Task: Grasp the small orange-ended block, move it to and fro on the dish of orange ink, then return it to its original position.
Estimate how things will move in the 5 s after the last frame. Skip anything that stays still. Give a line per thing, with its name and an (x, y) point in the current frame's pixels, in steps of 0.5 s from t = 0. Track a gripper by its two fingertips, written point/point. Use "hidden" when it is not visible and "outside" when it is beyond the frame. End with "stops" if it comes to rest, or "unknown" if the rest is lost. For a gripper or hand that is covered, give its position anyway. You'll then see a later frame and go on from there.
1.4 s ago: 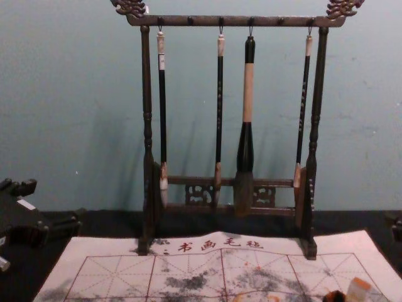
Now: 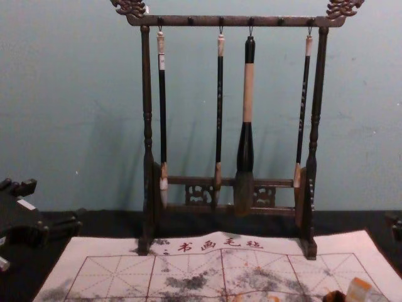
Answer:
right gripper: (394, 233)/(388, 219) (397, 238)/(386, 223) (399, 244)/(385, 228) (401, 253)/(383, 235) (400, 273)/(382, 250) (400, 293)/(381, 266) (396, 301)/(378, 273) (390, 301)/(375, 275) (381, 300)/(371, 278) (369, 297)/(368, 281) (359, 294)/(365, 284)

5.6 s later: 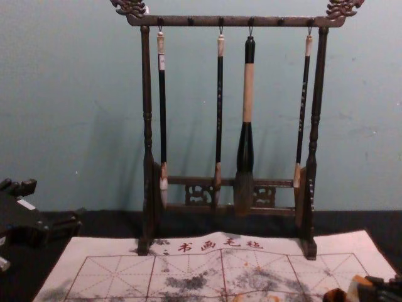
small orange-ended block: (354, 299) (353, 296) (354, 272) (341, 241) (300, 261) (275, 289) (265, 299) hidden hidden hidden (225, 298)
right gripper: (359, 293)/(365, 282) (359, 289)/(365, 279) (362, 262)/(368, 252) (350, 229)/(356, 219) (309, 249)/(314, 237) (281, 282)/(285, 269) (263, 301)/(266, 295) (247, 301)/(250, 301) (236, 301)/(240, 301) (226, 301)/(231, 301) (226, 301)/(230, 291)

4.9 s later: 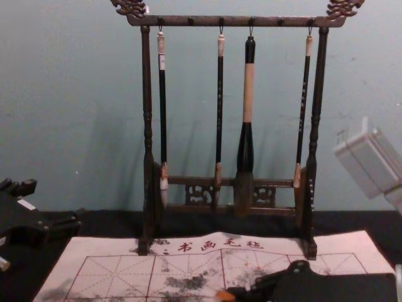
small orange-ended block: (223, 299) (233, 297) (253, 298) hidden hidden (234, 300) (244, 298) (265, 299) hidden hidden (220, 299)
right gripper: (224, 301)/(228, 293) (235, 295)/(240, 281) (254, 300)/(259, 285) (249, 301)/(253, 293) (243, 301)/(247, 300) (235, 301)/(239, 296) (245, 300)/(249, 286) (265, 301)/(269, 291) (259, 301)/(263, 301) (233, 301)/(237, 301) (220, 301)/(225, 290)

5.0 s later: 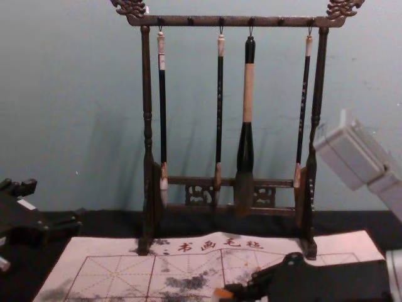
small orange-ended block: (220, 299) (244, 297) (261, 299) hidden hidden (234, 299) (260, 288) (309, 259) (351, 250) (360, 267) (357, 279)
right gripper: (220, 301)/(225, 290) (246, 296)/(250, 281) (261, 301)/(265, 294) (253, 301)/(257, 301) (232, 301)/(236, 301) (233, 301)/(237, 292) (262, 280)/(267, 267) (312, 248)/(319, 235) (355, 240)/(362, 229) (365, 255)/(371, 244) (361, 269)/(366, 256)

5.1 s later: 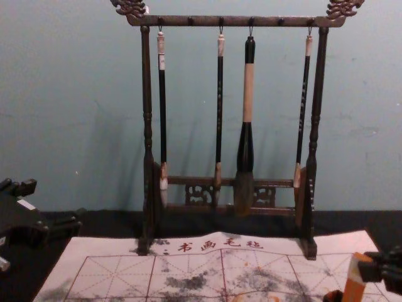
small orange-ended block: (356, 282) (350, 293) (347, 300) (347, 300) (347, 300) (349, 300) (350, 300) stops
right gripper: (360, 271)/(365, 258) (354, 286)/(359, 274) (350, 297)/(356, 284) (350, 297)/(356, 284) (350, 297)/(356, 284) (353, 295)/(349, 281) (356, 292)/(343, 278) (358, 291)/(338, 276) outside outside outside

